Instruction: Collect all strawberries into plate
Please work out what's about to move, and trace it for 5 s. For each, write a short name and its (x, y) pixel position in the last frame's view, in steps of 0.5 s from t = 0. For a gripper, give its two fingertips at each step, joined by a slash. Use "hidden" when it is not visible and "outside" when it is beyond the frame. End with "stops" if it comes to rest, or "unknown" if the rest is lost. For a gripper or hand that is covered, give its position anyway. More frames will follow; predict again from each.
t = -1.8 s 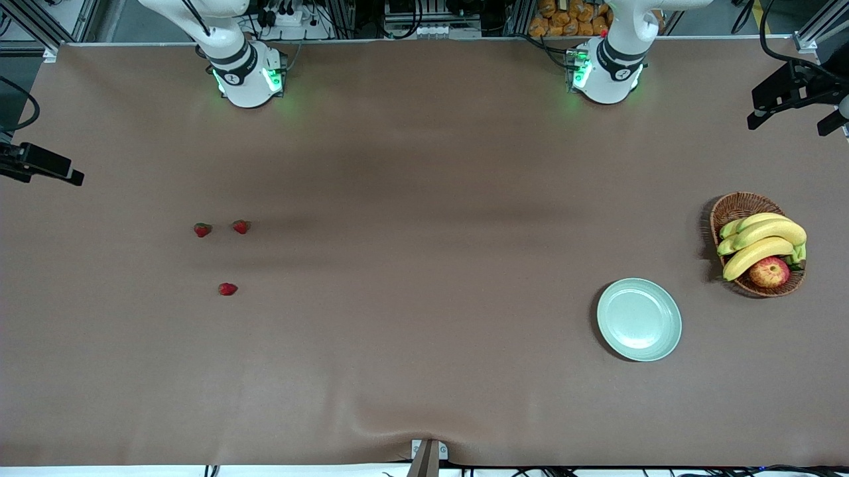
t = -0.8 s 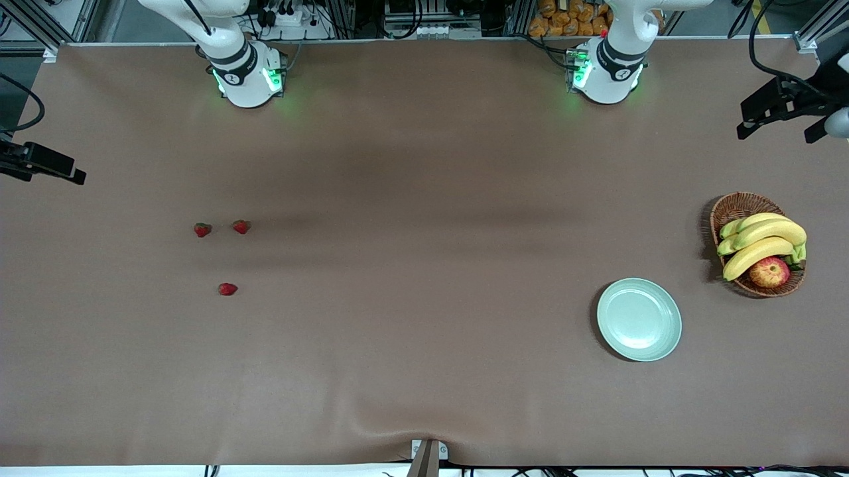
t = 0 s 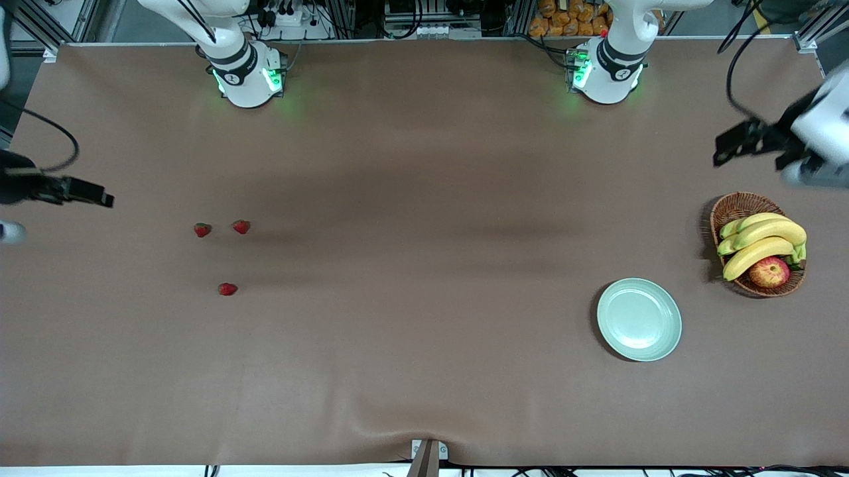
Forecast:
robot's left gripper: (716, 166)/(773, 168) (687, 222)/(738, 225) (638, 223)/(689, 227) (606, 222)/(656, 227) (594, 219)/(644, 222) (579, 205)/(629, 210) (546, 185)/(595, 191) (547, 184)/(596, 190) (554, 187)/(603, 192) stops
robot's right gripper: (67, 201)/(113, 204) (118, 252)/(159, 254) (163, 271)/(201, 272) (190, 286)/(226, 286) (208, 292)/(240, 291) (209, 291)/(235, 290) (218, 291)/(232, 290) (223, 287)/(237, 288) (293, 277)/(307, 281) (357, 253)/(371, 258) (401, 239)/(413, 244)

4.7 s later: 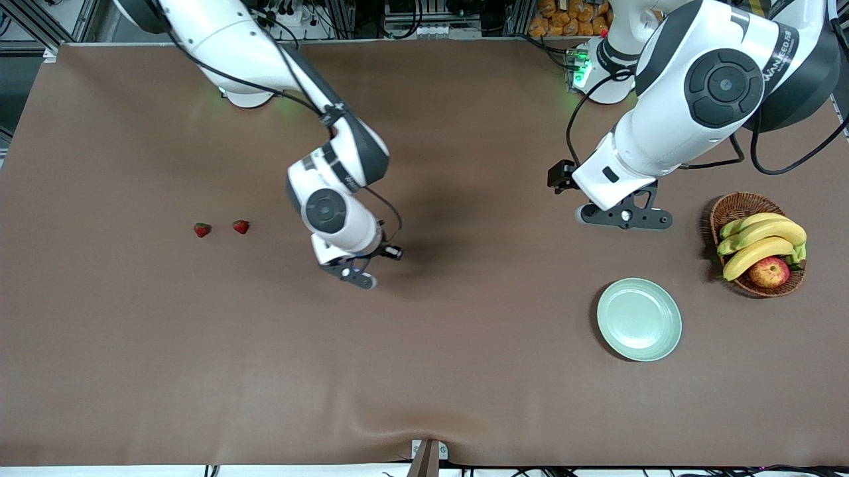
robot's left gripper: (558, 190)/(607, 194) (558, 190)/(607, 194) (547, 200)/(595, 205) (498, 235)/(541, 240) (438, 242)/(477, 243) (407, 239)/(443, 232) (402, 243)/(433, 228) (404, 245)/(431, 223) stops
robot's right gripper: (378, 247)/(391, 253) (407, 235)/(420, 240) (391, 237)/(419, 250) (343, 252)/(375, 270) (260, 265)/(297, 276) (216, 250)/(253, 254) (210, 244)/(244, 244) (207, 235)/(238, 234) (214, 232)/(238, 230) (224, 229)/(245, 227) (229, 226)/(246, 225)

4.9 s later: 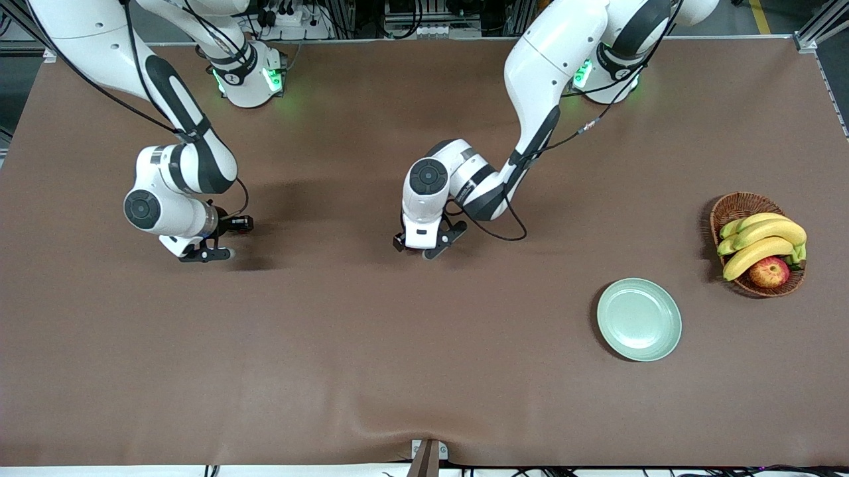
robot's left gripper: (404, 246)/(427, 226) (409, 240)/(419, 231) (408, 247)/(417, 240) (463, 282)/(472, 273) (542, 308)/(553, 300) (585, 313)/(596, 307) (611, 317)/(624, 313) (637, 325)/(650, 322) (638, 326)/(661, 322) (575, 295)/(615, 290) (462, 253)/(499, 249)
robot's right gripper: (229, 227)/(248, 225) (232, 226)/(243, 225) (228, 229)/(238, 229) (254, 235)/(266, 238) (332, 242)/(343, 248) (395, 252)/(404, 259) (418, 248)/(427, 254) (407, 243)/(429, 259) (338, 250)/(367, 273) (236, 257)/(270, 275) (165, 262)/(203, 269)

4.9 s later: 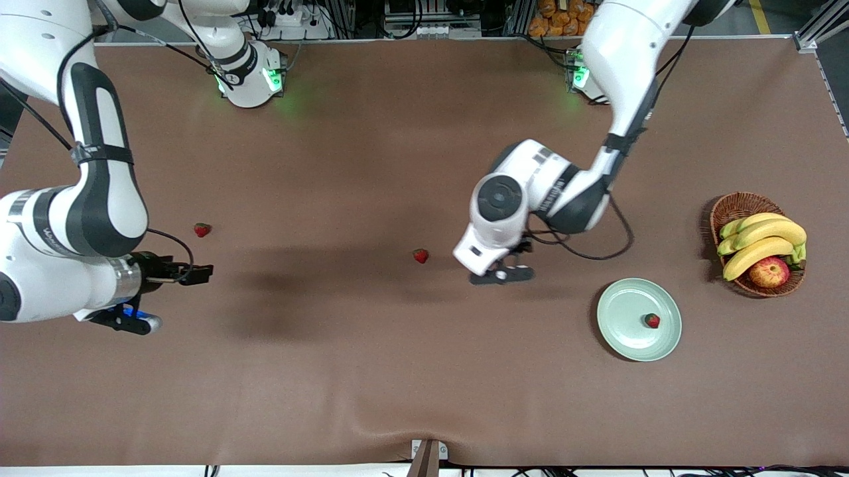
robot's left gripper: (475, 256)/(513, 253) (415, 244)/(450, 242) (402, 252)/(436, 251) (401, 257)/(435, 256) (406, 259)/(430, 258) (411, 259)/(422, 259) (457, 286)/(469, 282) (559, 320)/(569, 312) (620, 318)/(630, 310) (628, 314)/(637, 307) (621, 322)/(646, 305)
robot's right gripper: (172, 260)/(210, 269) (151, 252)/(186, 253) (169, 241)/(202, 240) (173, 233)/(200, 232) (185, 230)/(206, 228) (193, 228)/(204, 228) (192, 228)/(202, 227) (184, 234)/(195, 233) (238, 239)/(249, 241) (321, 239)/(331, 245) (387, 246)/(396, 253)

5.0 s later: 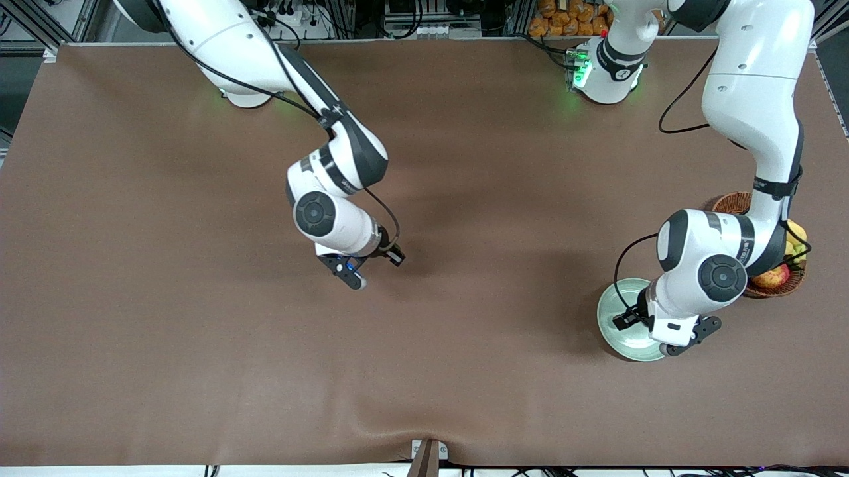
robot's left gripper: (621, 322)/(646, 305) (580, 305)/(616, 289) (521, 281)/(559, 270) (471, 264)/(508, 255) (427, 253)/(463, 248) (404, 254)/(438, 250) (398, 259)/(432, 256) (398, 256)/(427, 254) (400, 256)/(425, 255) (405, 256)/(417, 255) (416, 263)/(428, 260)
robot's right gripper: (387, 246)/(396, 253) (410, 245)/(418, 252) (400, 238)/(425, 257) (351, 261)/(379, 284) (258, 279)/(291, 297) (160, 271)/(200, 280) (58, 235)/(104, 234) (37, 184)/(88, 183) (51, 186)/(101, 184) stops

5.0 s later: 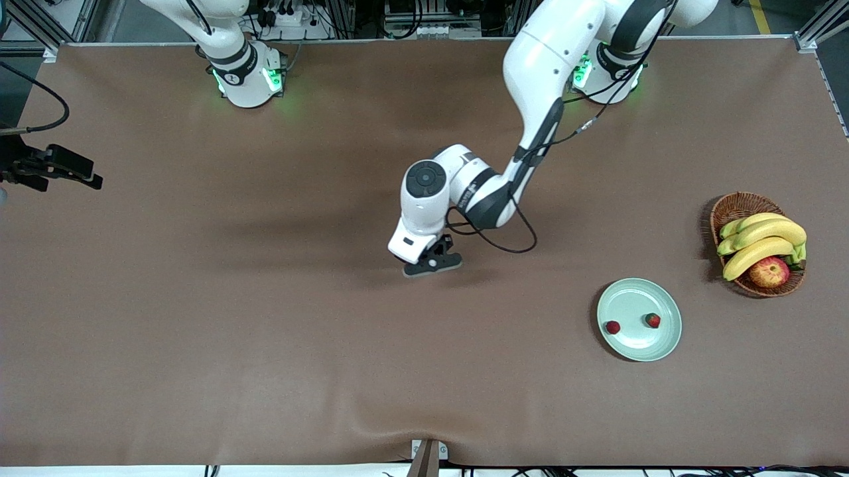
robot's left gripper: (416, 263)/(428, 260) (518, 287)/(530, 279) (617, 309)/(626, 298) (625, 312)/(632, 300) (636, 323)/(644, 308) (639, 333)/(657, 302) (669, 314)/(697, 286) (714, 244)/(760, 230) (708, 174)/(765, 178) (702, 158)/(759, 166) (708, 156)/(767, 164)
robot's right gripper: (50, 187)/(100, 185) (48, 187)/(99, 185) (41, 186)/(92, 185) (42, 187)/(93, 186) (42, 187)/(93, 186) (45, 188)/(96, 186) (45, 188)/(96, 186) (31, 184)/(84, 183) (44, 180)/(95, 183) stops

